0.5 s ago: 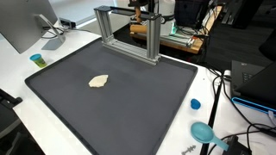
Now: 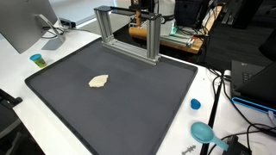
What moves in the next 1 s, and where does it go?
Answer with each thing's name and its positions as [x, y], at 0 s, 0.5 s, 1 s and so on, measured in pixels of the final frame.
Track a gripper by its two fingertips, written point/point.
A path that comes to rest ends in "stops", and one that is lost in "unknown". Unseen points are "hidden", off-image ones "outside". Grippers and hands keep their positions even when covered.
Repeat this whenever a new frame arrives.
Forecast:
gripper: [134, 3]/[141, 4] [134, 3]/[145, 5] outside

